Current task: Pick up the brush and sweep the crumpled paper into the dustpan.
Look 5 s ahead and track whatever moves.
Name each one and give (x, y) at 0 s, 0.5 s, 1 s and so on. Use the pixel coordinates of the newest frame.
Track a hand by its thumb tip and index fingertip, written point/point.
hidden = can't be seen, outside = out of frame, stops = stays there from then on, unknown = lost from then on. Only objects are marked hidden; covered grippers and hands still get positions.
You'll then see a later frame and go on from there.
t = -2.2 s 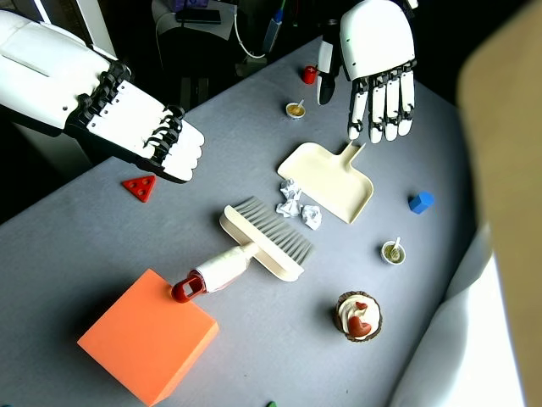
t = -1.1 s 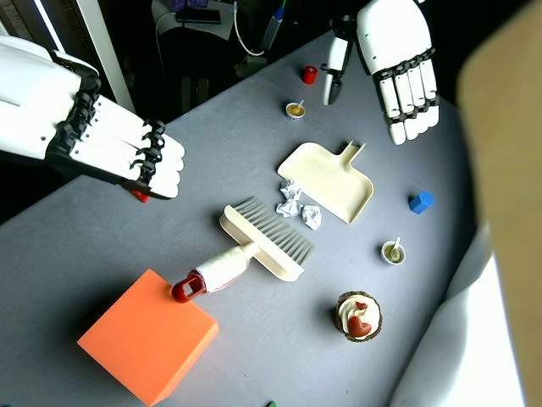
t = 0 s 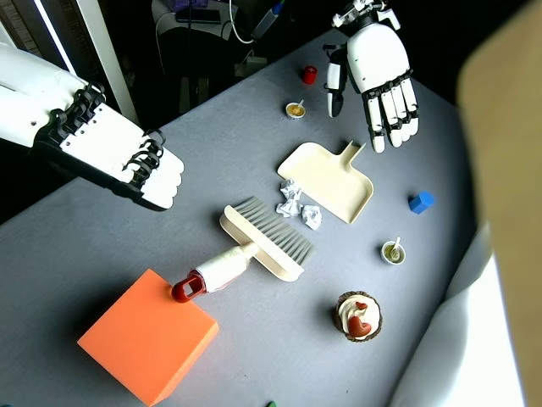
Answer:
cream dustpan: (328, 180) (328, 180) (328, 180) (328, 180) (328, 180) (328, 180) (323, 176) (309, 165) (312, 169) (320, 177) (327, 186)
left robot hand: (91, 153)/(183, 166) (91, 153)/(183, 167) (93, 151)/(185, 164) (91, 161)/(181, 176) (91, 158)/(182, 173) (93, 149)/(184, 164) (95, 132)/(188, 150) (98, 129)/(192, 144) (101, 150)/(200, 151) (108, 197)/(218, 179) (126, 227)/(236, 205)
right robot hand: (333, 115)/(379, 151) (330, 124)/(369, 159) (323, 132)/(361, 168) (326, 134)/(365, 169) (324, 137)/(361, 170) (325, 140)/(358, 170) (330, 143)/(356, 168) (334, 145)/(351, 166) (338, 148)/(357, 170) (345, 155)/(366, 176) (352, 163)/(374, 184)

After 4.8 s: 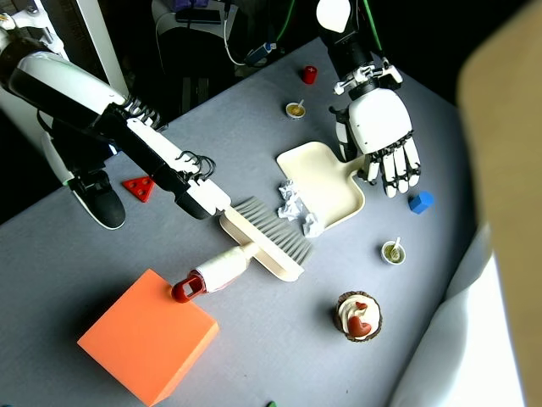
cream brush with red-tipped handle: (251, 247) (251, 247) (251, 247) (251, 247) (251, 247) (251, 248) (250, 248) (245, 247) (242, 243) (248, 233) (258, 216)
cream dustpan: (324, 183) (331, 190) (329, 197) (327, 200) (332, 196) stops
left robot hand: (115, 225)/(229, 202) (141, 230)/(246, 209) (158, 245)/(248, 237) (178, 260)/(264, 257) (194, 272)/(278, 273) (199, 280)/(285, 293) (202, 290)/(282, 301) (203, 294)/(241, 298) (201, 297)/(227, 290) (218, 284)/(237, 266) (244, 257)/(256, 232)
right robot hand: (349, 161)/(370, 181) (357, 166)/(379, 187) (358, 172)/(380, 194) (353, 173)/(375, 194) (357, 168)/(381, 189) (358, 166)/(382, 187) stops

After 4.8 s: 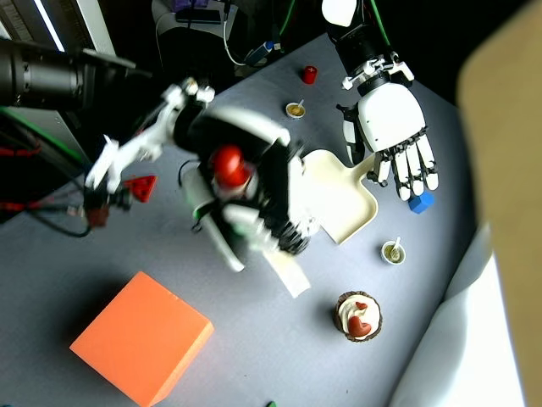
cream brush with red-tipped handle: (256, 224) (263, 200) (278, 201) (294, 193) (306, 177) (308, 171) (303, 171) (301, 172) (314, 165) (320, 157) (287, 184)
crumpled paper ball: (309, 224) (309, 224) hidden hidden hidden hidden hidden hidden hidden (336, 201) (332, 200)
left robot hand: (238, 269)/(254, 242) (258, 232)/(261, 214) (278, 230)/(281, 212) (299, 220)/(301, 201) (313, 205)/(313, 186) (316, 200)/(314, 180) (313, 196)/(312, 178) (314, 195)/(312, 178) (323, 193)/(320, 173) (320, 188)/(318, 165) (277, 223)/(283, 204)

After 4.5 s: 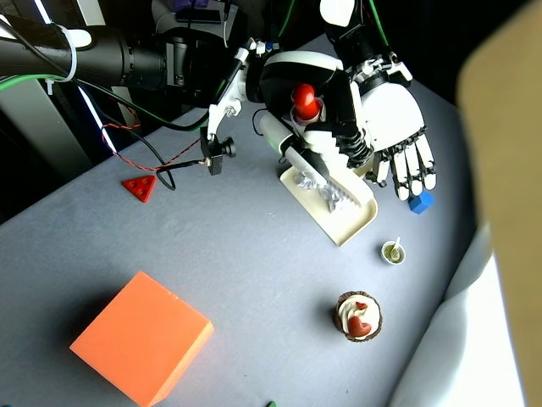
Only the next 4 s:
cream brush with red-tipped handle: (324, 154) (290, 181) (257, 208) (231, 230) (233, 230) (236, 231) (228, 235) (215, 241) (215, 241)
crumpled paper ball: (336, 201) (333, 200) (329, 199) (326, 199) stops
left robot hand: (324, 184)/(322, 161) (281, 219)/(286, 200) (238, 255)/(250, 240) (203, 280)/(224, 271) (202, 266)/(237, 270) (202, 251)/(249, 269) (206, 237)/(265, 261) (207, 228)/(277, 250) (191, 229)/(266, 252)
right robot hand: (355, 165)/(381, 185) (354, 165)/(380, 185) (354, 165)/(379, 185) (353, 165)/(379, 187) (351, 166)/(380, 191) (350, 167)/(381, 196) (353, 164)/(389, 195) (358, 161)/(399, 191) (359, 159)/(403, 190)

